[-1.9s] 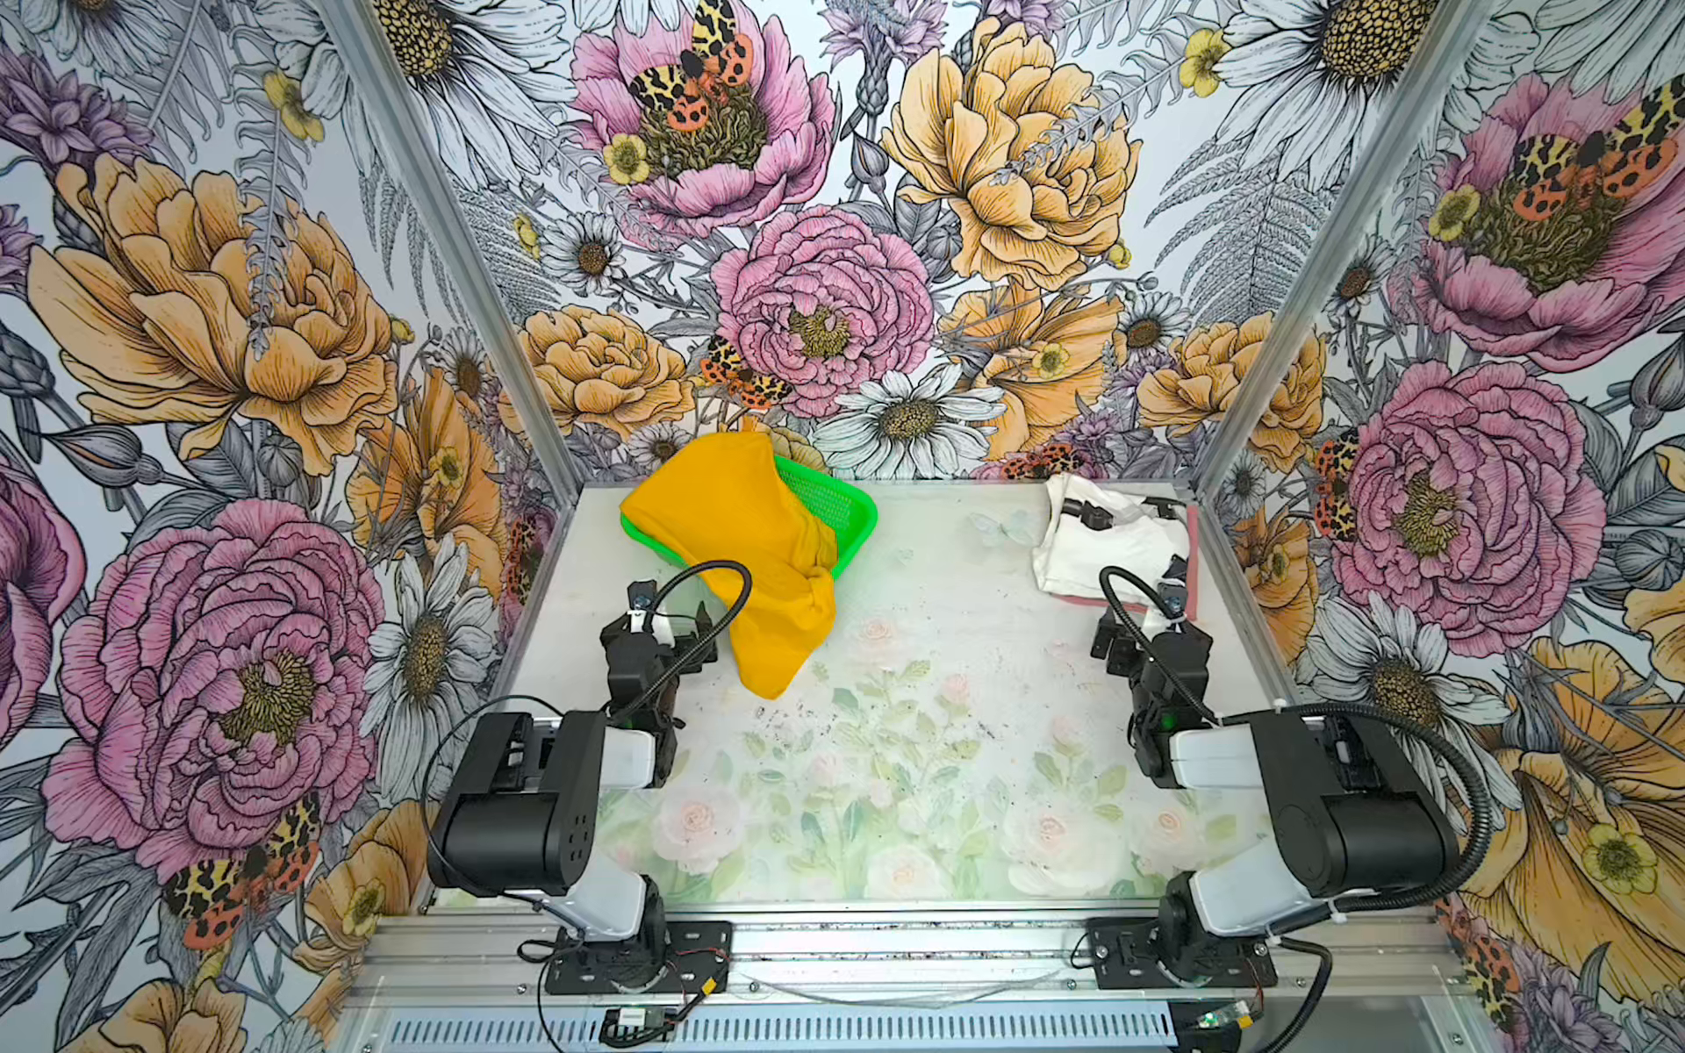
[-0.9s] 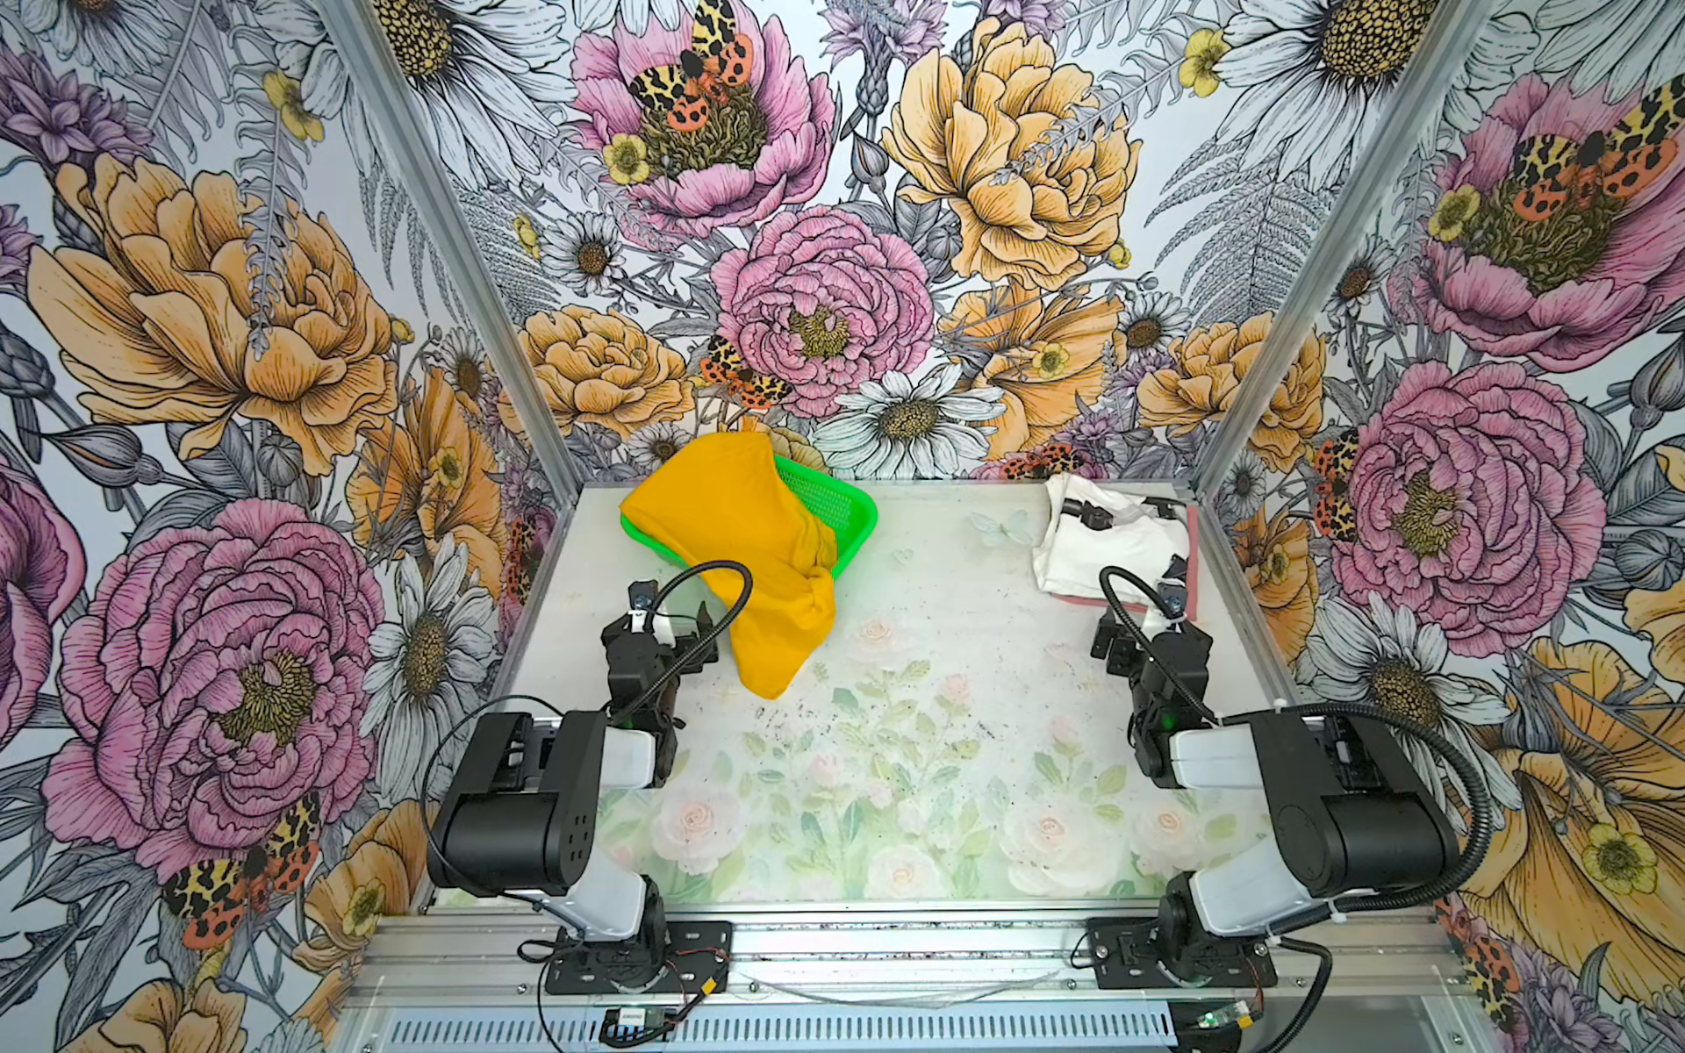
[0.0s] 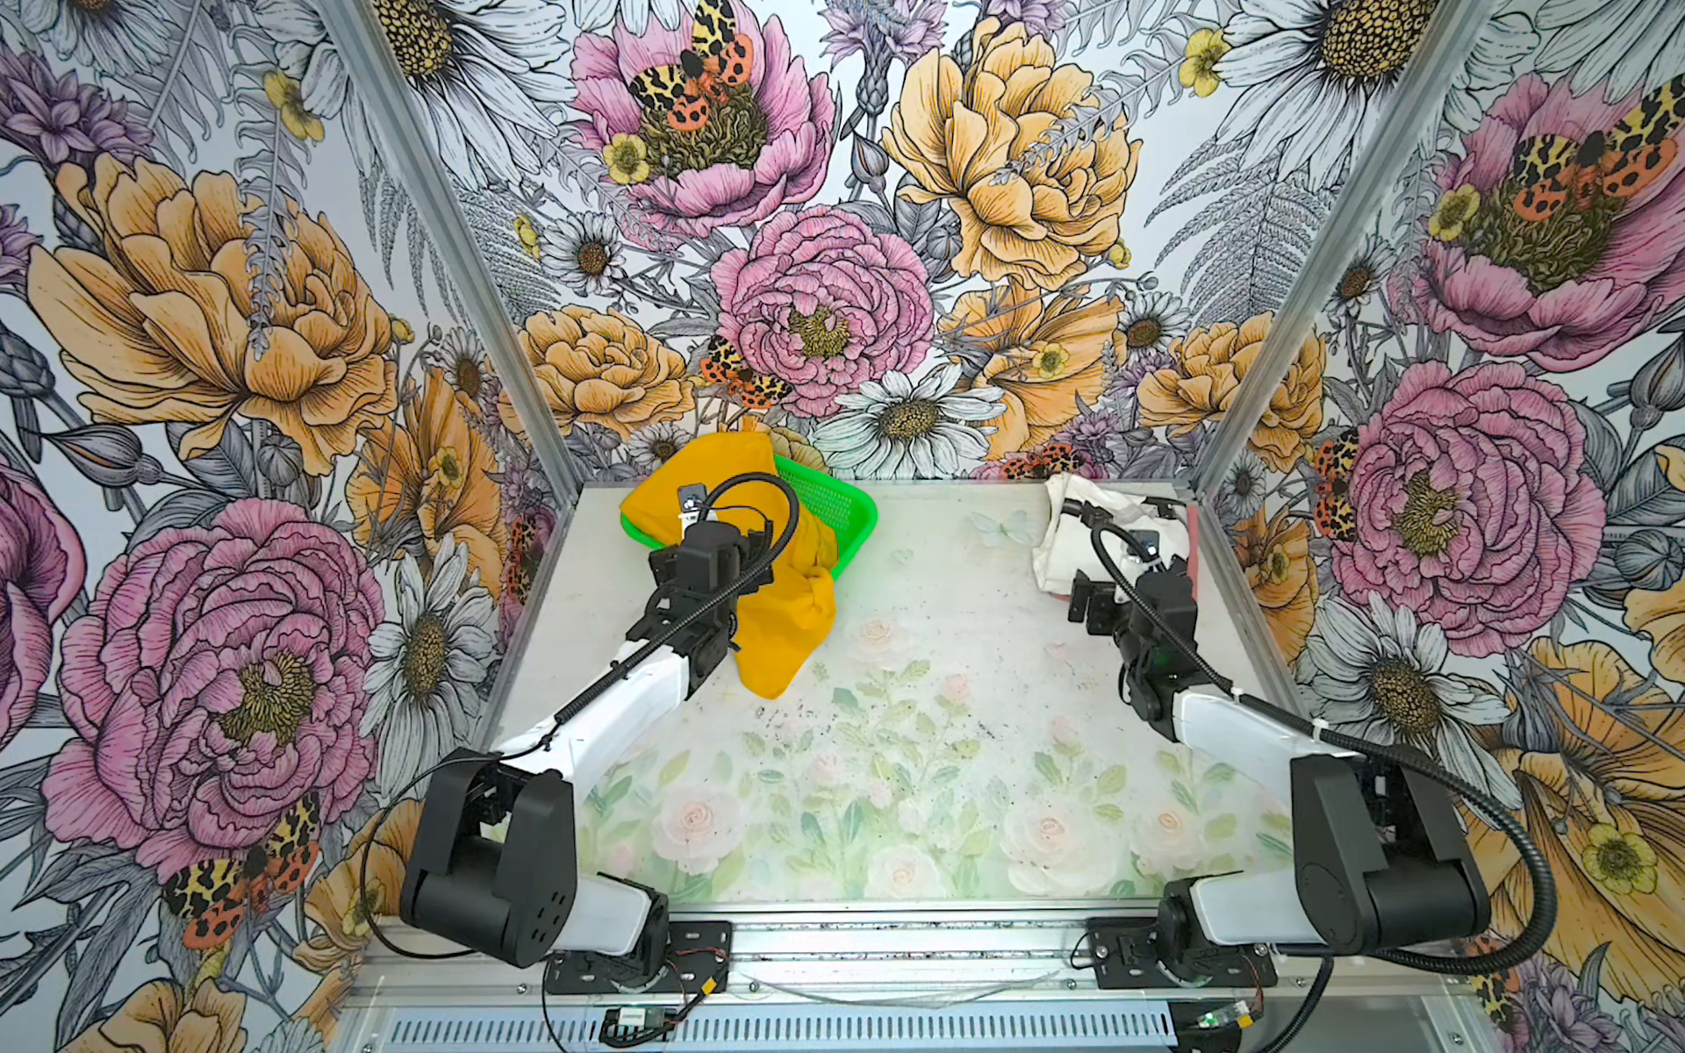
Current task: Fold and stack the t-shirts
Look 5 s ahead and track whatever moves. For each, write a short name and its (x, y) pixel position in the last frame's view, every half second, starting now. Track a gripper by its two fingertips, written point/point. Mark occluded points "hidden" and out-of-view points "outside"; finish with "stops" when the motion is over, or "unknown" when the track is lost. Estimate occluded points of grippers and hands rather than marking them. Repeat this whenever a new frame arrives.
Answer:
yellow t-shirt: (745, 545) (745, 545) (744, 539) (771, 530) (875, 522) (1042, 517) (1226, 553) (1137, 649) (1057, 698) (1006, 708) (849, 642)
green plastic basket: (750, 524) (750, 524) (750, 524) (751, 531) (755, 541) (762, 539) (764, 537) (752, 535) (716, 532) (660, 526) (645, 524)
robot's left gripper: (680, 547)/(748, 535) (708, 594)/(774, 579) (661, 600)/(718, 577) (664, 610)/(720, 587) (661, 582)/(714, 560) (733, 592)/(783, 574) (878, 601)/(928, 591) (933, 548)/(982, 536) (856, 532)/(903, 512) (800, 511)/(847, 487) (591, 519)/(632, 480)
robot's right gripper: (1080, 574)/(1149, 577) (889, 622)/(940, 605) (812, 615)/(829, 608) (772, 490)/(774, 488) (921, 378)/(924, 376) (1037, 316)/(1040, 314) (1504, 314)/(1510, 314) (1155, 490)/(1158, 489) (1019, 552)/(1021, 550) (894, 584)/(895, 582) (764, 438)/(766, 435)

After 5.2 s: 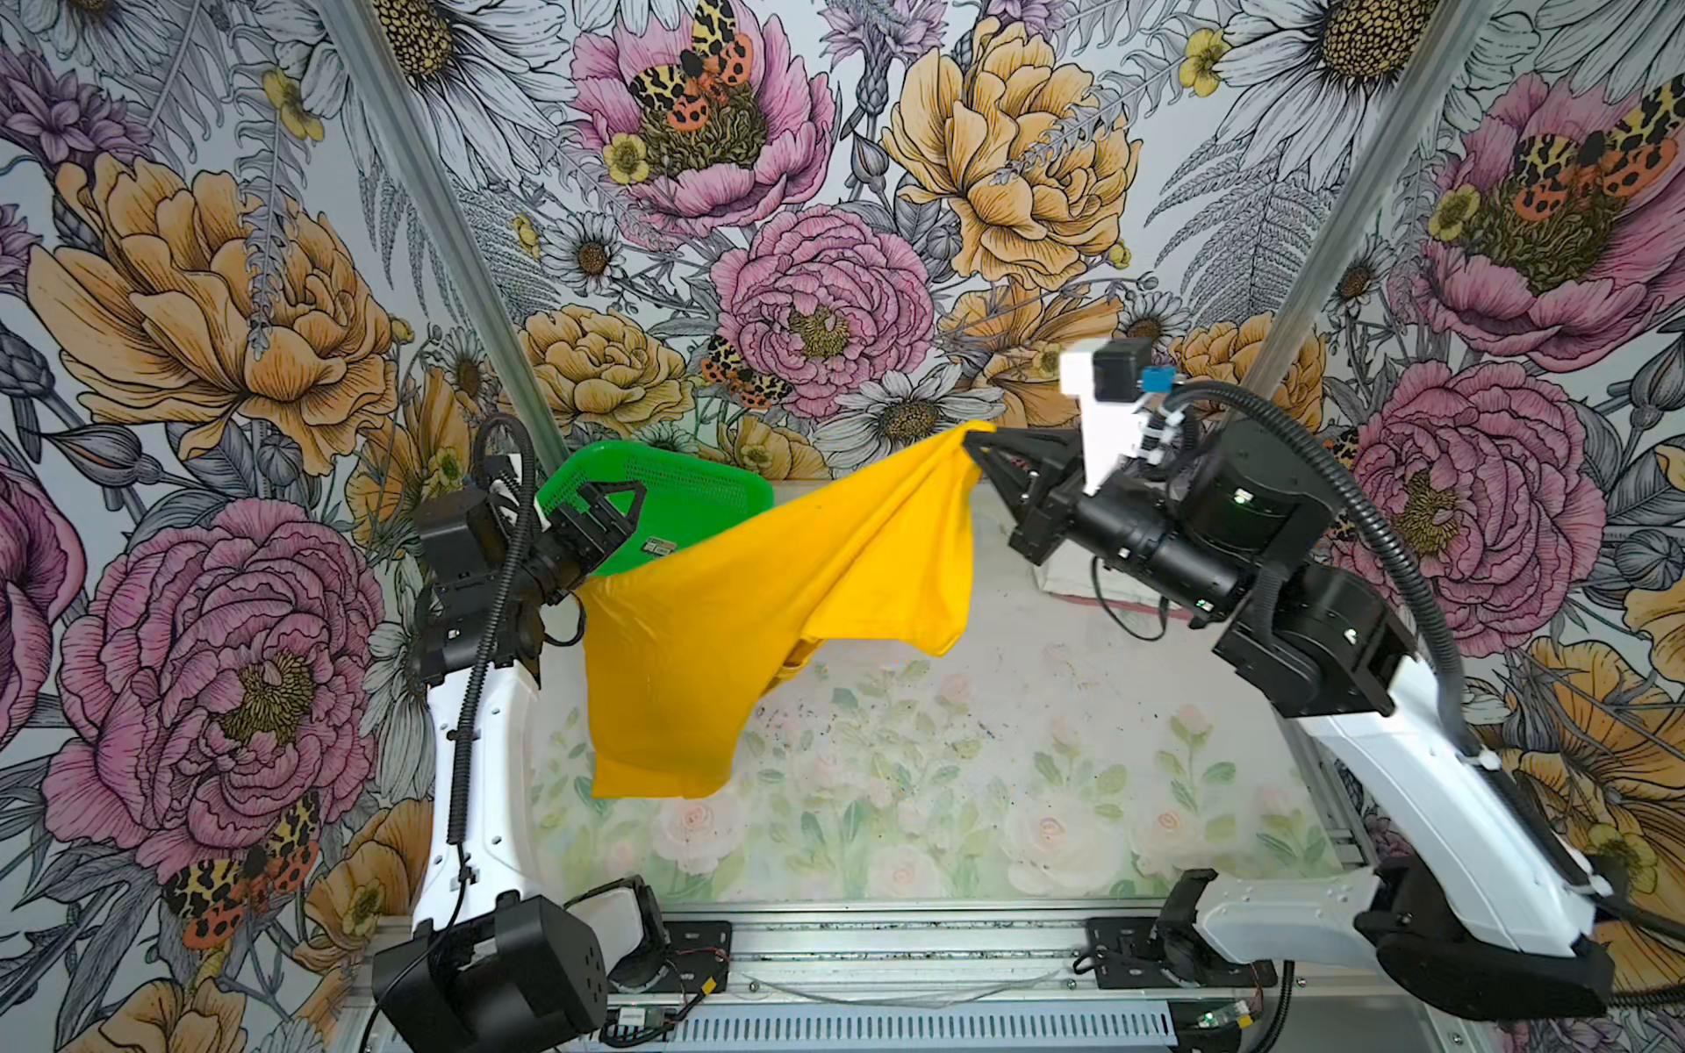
yellow t-shirt: (758, 598) (979, 719) (979, 719) (979, 719) (972, 708) (961, 691) (963, 696) (948, 711) (938, 717) (928, 686) (914, 582)
robot's left gripper: (606, 527)/(644, 488) (717, 561)/(763, 537) (818, 721)/(876, 718) (797, 799)/(843, 797) (810, 824)/(814, 824) (801, 693)/(802, 693) (743, 701)/(744, 701) (765, 839)/(767, 839) (757, 855)/(758, 855) (759, 781)/(760, 781) (679, 569)/(680, 568)
robot's right gripper: (969, 435)/(971, 433) (1088, 626)/(1147, 631) (1076, 659)/(1131, 663) (1069, 656)/(1123, 658) (1067, 657)/(1121, 657) (1068, 651)/(1122, 651) (1038, 666)/(1086, 664) (911, 623)/(951, 611) (868, 644)/(898, 631) (925, 539)/(927, 538) (1162, 392)/(1164, 391)

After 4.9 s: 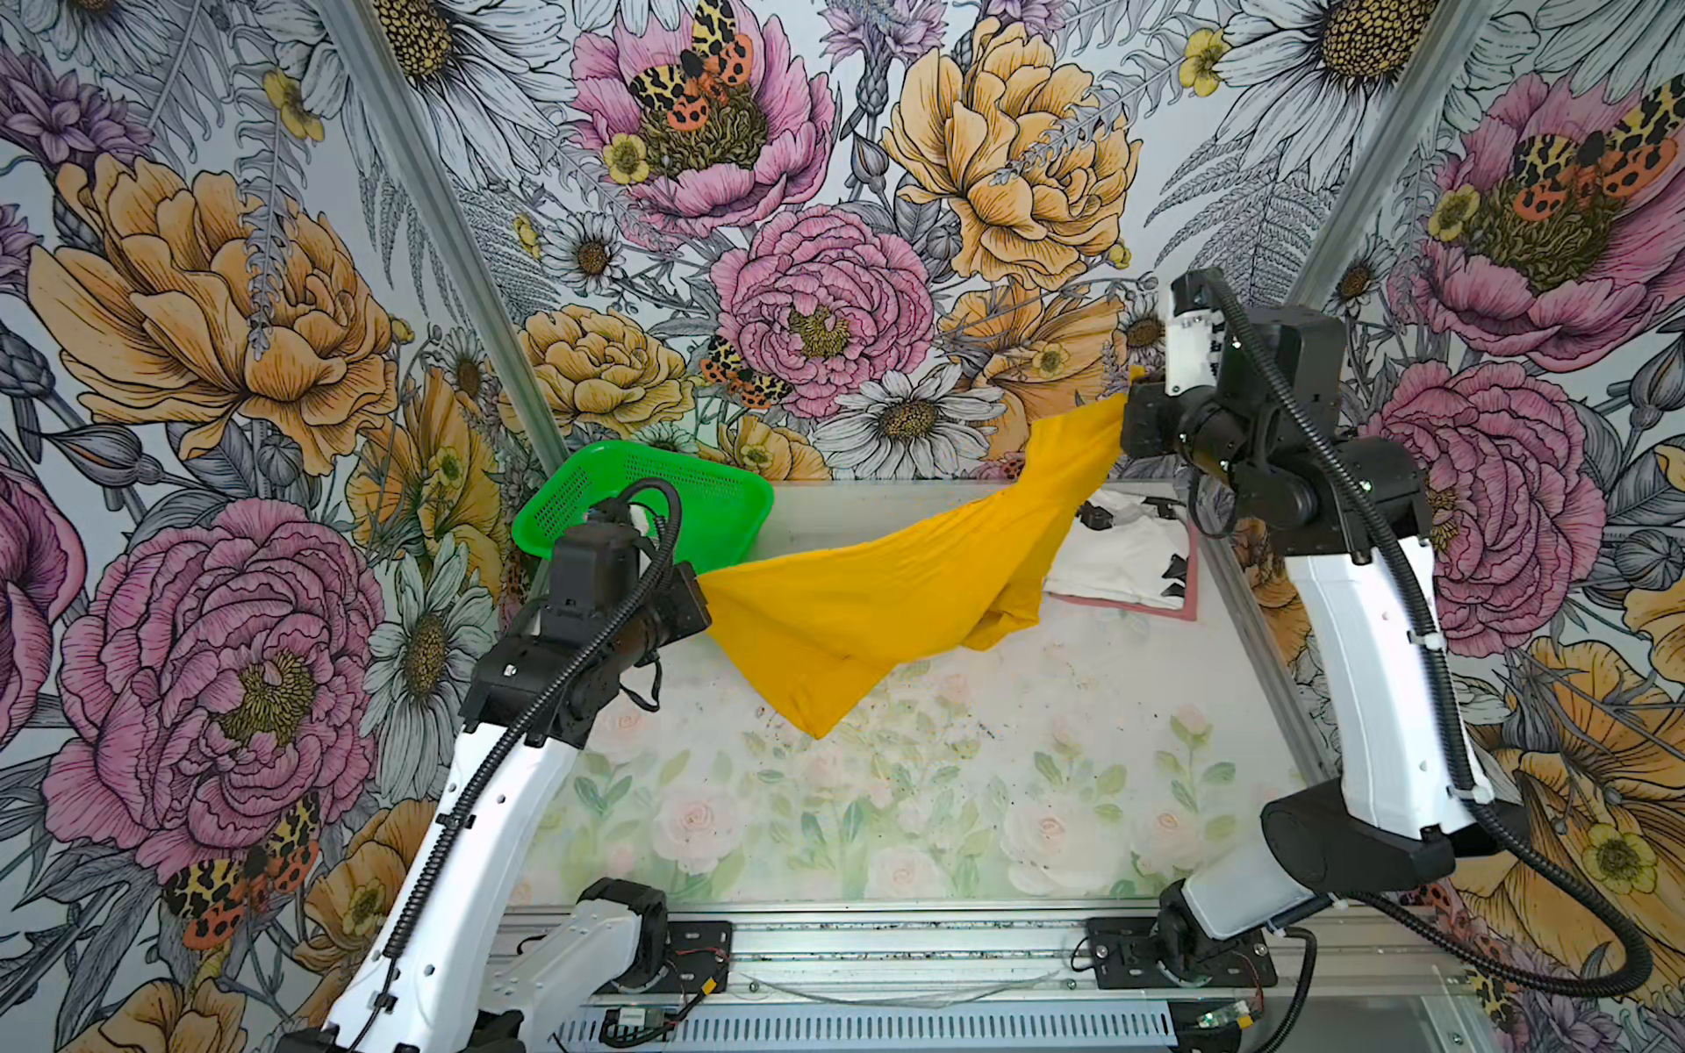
yellow t-shirt: (911, 584) (924, 573) (926, 561) (907, 522) (969, 522) (947, 684) (943, 682) (902, 518) (944, 508) (900, 571) (885, 458)
robot's left gripper: (698, 588)/(699, 588) (659, 496)/(660, 495) (676, 415)/(677, 415) (624, 339)/(625, 338) (648, 526)/(649, 526) (760, 716)/(761, 716) (768, 706)/(769, 706) (628, 363)/(629, 363) (593, 337)/(594, 337) (618, 337)/(620, 337) (639, 303)/(640, 302)
robot's right gripper: (1137, 385)/(1139, 385) (1227, 386)/(1230, 385) (1255, 343)/(1258, 342) (1202, 277)/(1205, 277) (1255, 483)/(1258, 483) (1193, 691)/(1196, 691) (1126, 679)/(1128, 679) (1221, 373)/(1224, 373) (1350, 339)/(1353, 339) (1228, 329)/(1231, 329) (1201, 287)/(1204, 288)

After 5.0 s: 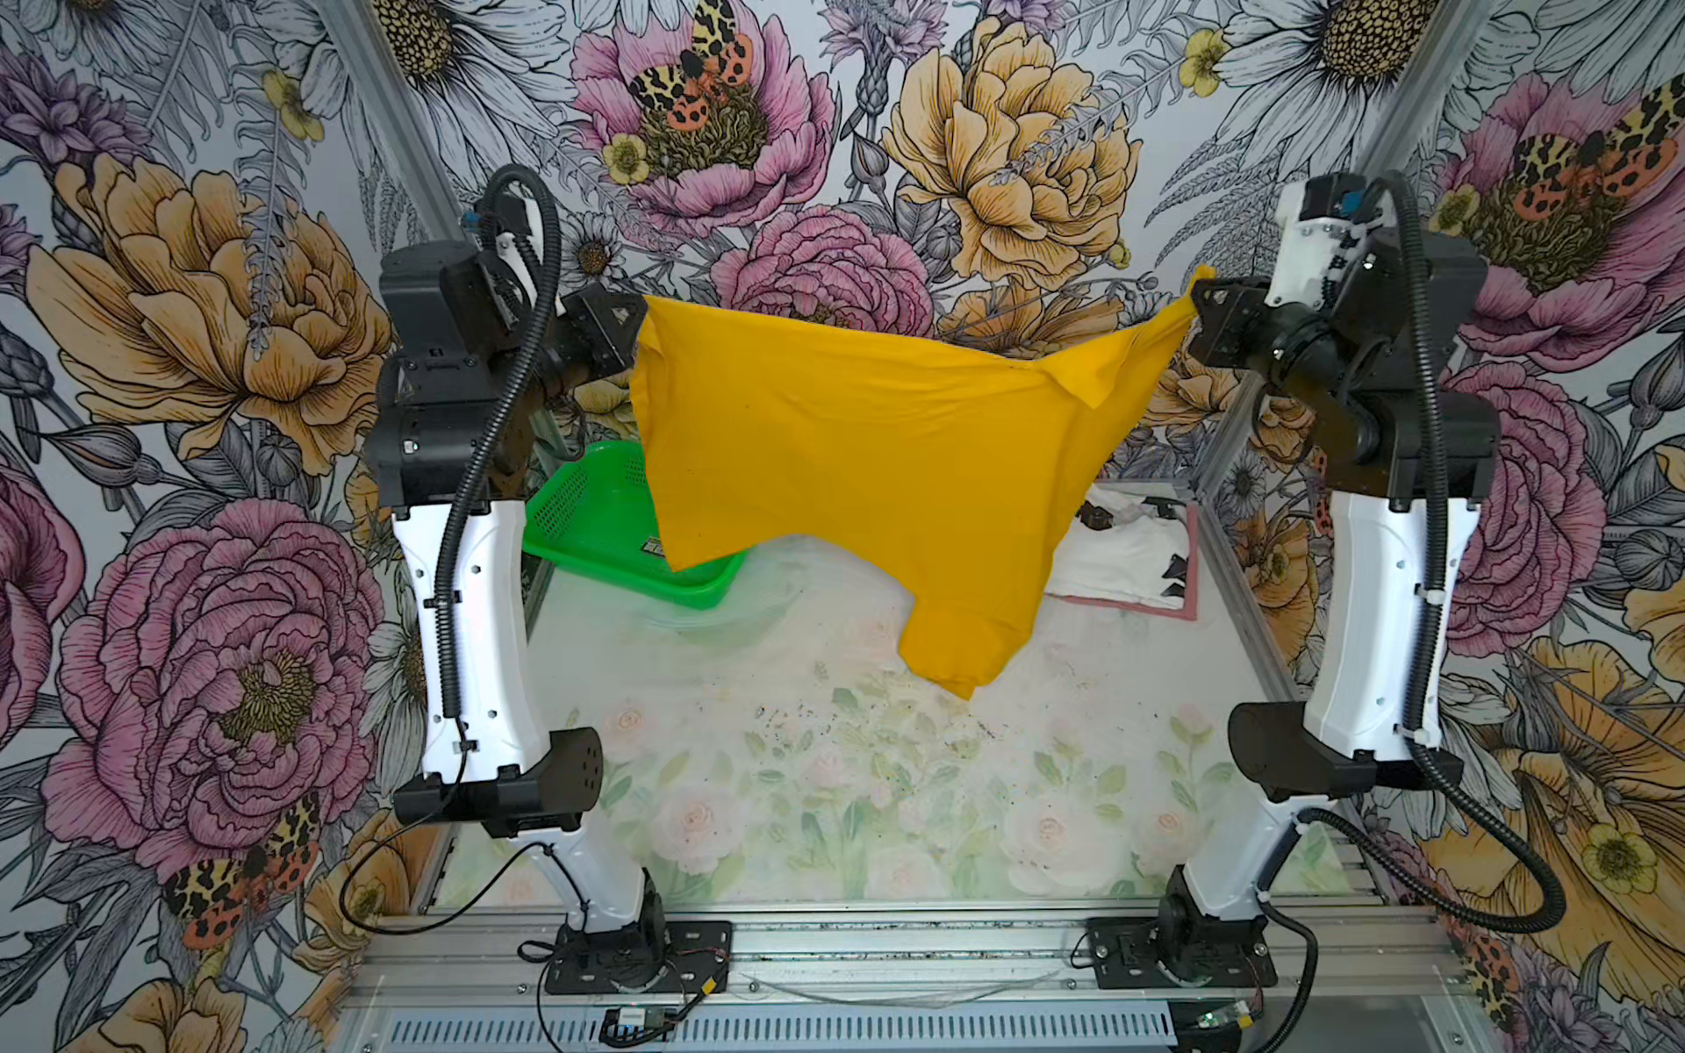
yellow t-shirt: (885, 458) (948, 519) (937, 607) (927, 695) (927, 695) (927, 687) (927, 684) (926, 679) (919, 672) (906, 690) (906, 690)
robot's left gripper: (639, 303)/(640, 302) (644, 477)/(645, 477) (739, 716)/(740, 715) (734, 744)/(735, 744) (718, 748)/(719, 748) (713, 729)/(714, 729) (711, 723)/(712, 722) (751, 685)/(752, 685) (801, 788)/(802, 788) (781, 804)/(835, 800) (792, 879)/(824, 883)
robot's right gripper: (1201, 287)/(1204, 288) (1238, 437)/(1240, 437) (1144, 717)/(1145, 718) (1122, 720)/(1124, 721) (1078, 674)/(1080, 675) (1028, 631)/(1030, 631) (1020, 607)/(1022, 607) (1042, 583)/(1044, 583) (1107, 628)/(1109, 628) stops

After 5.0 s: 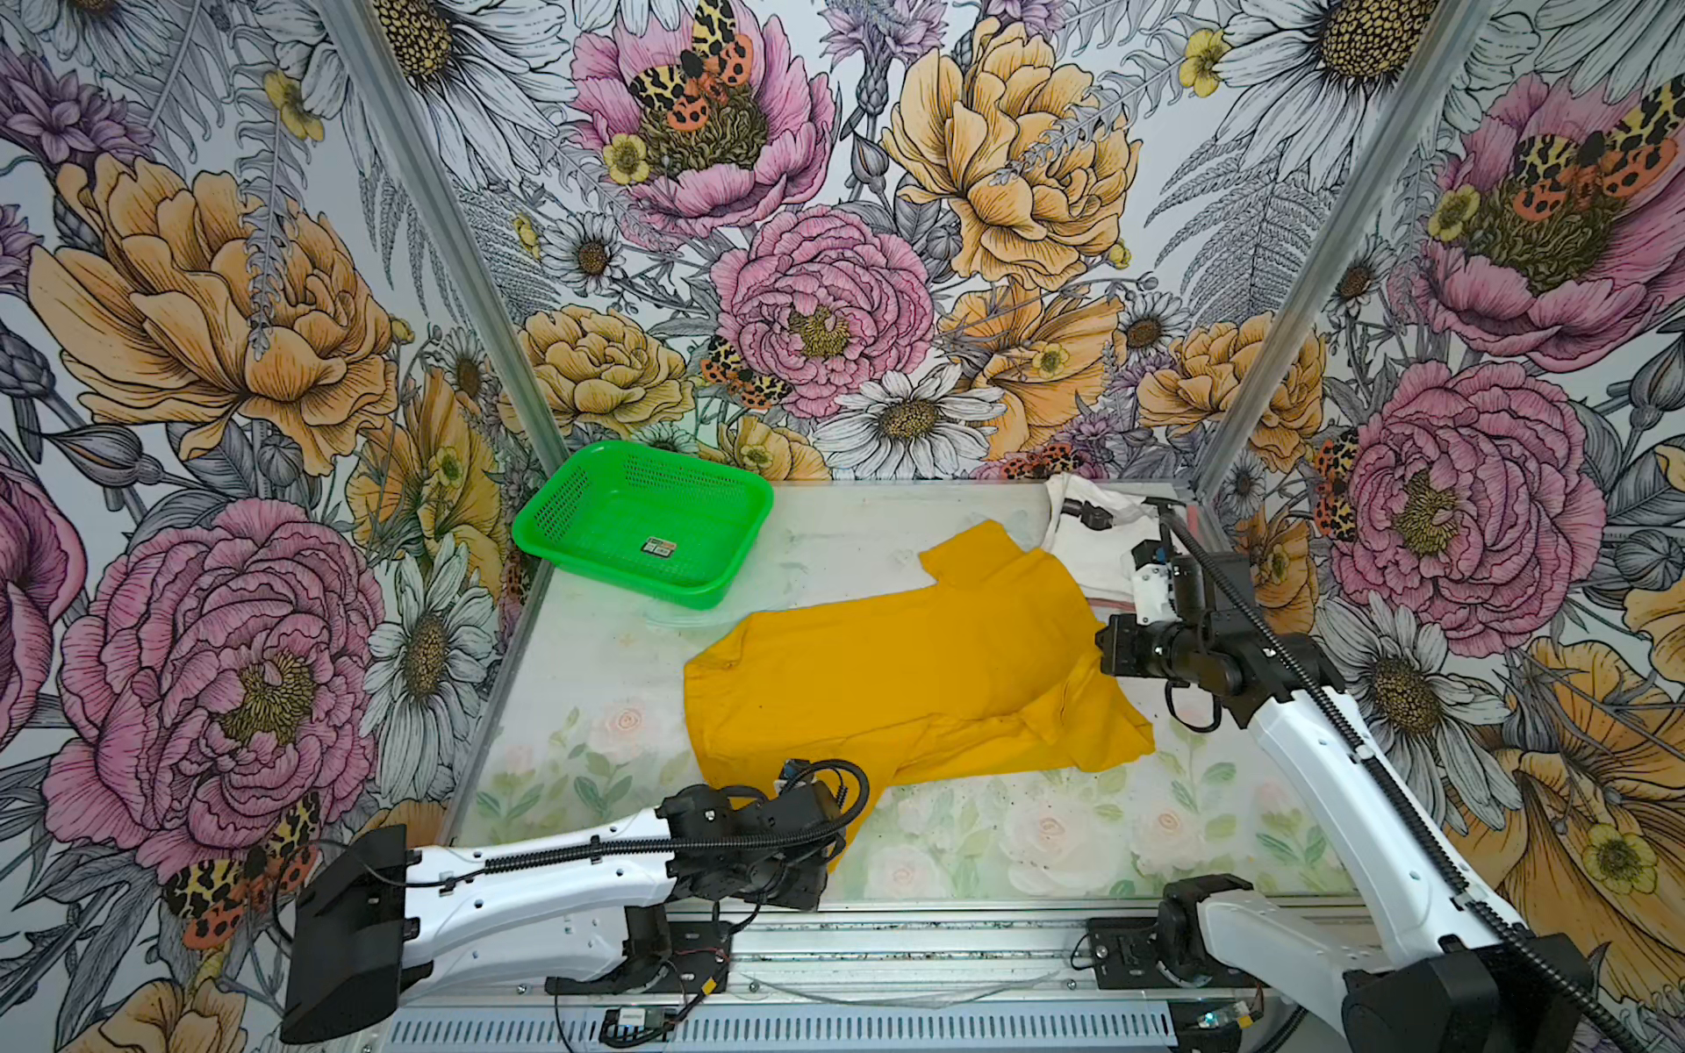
robot's left gripper: (792, 879)/(824, 883) (807, 882)/(814, 883) (795, 836)/(796, 836) (706, 800)/(708, 800) (651, 802)/(652, 802) (665, 809)/(667, 809) (681, 806)/(683, 806) (699, 809)/(701, 808) (692, 792)/(693, 791) (710, 772)/(711, 771) (705, 758)/(706, 757)
robot's right gripper: (1100, 638)/(1102, 639) (1100, 638)/(1102, 639) (1103, 636)/(1104, 636) (1116, 638)/(1118, 638) (1145, 673)/(1147, 673) (1135, 673)/(1137, 673) (1117, 667)/(1118, 667) (1105, 660)/(1106, 661) (1085, 655)/(1087, 655) (1072, 637)/(1074, 637) (1064, 629)/(1065, 629)

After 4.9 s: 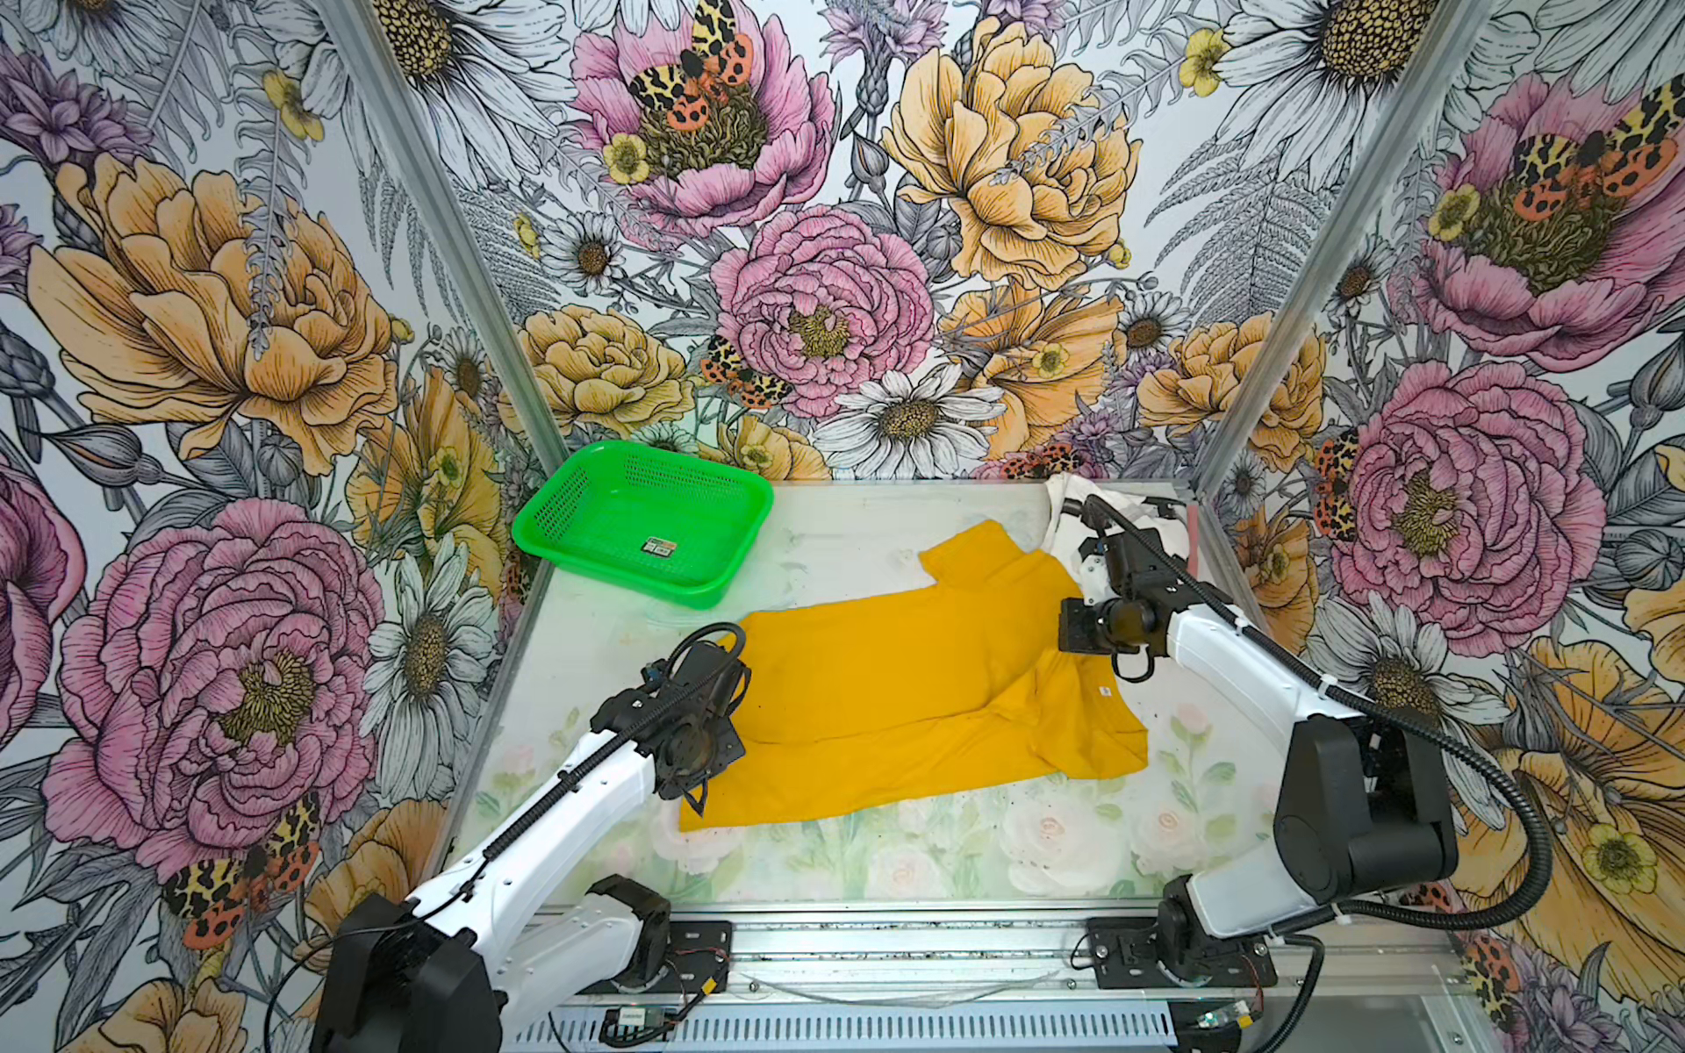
robot's left gripper: (706, 759)/(708, 758) (676, 768)/(723, 739) (679, 759)/(744, 724) (716, 745)/(780, 715) (728, 809)/(787, 769) (719, 787)/(763, 737) (714, 774)/(715, 773) (689, 778)/(690, 777) (684, 781)/(685, 780) (670, 781)/(671, 779) (651, 784)/(701, 730)
robot's right gripper: (1064, 632)/(1065, 632) (1064, 624)/(1065, 624) (1059, 622)/(1060, 622) (1054, 609)/(1107, 616) (1098, 675)/(1160, 707) (1107, 715)/(1156, 747) (1118, 736)/(1160, 767) (1120, 738)/(1141, 754) (1120, 749)/(1122, 750) (1127, 734)/(1129, 735) (1097, 719)/(1135, 738)

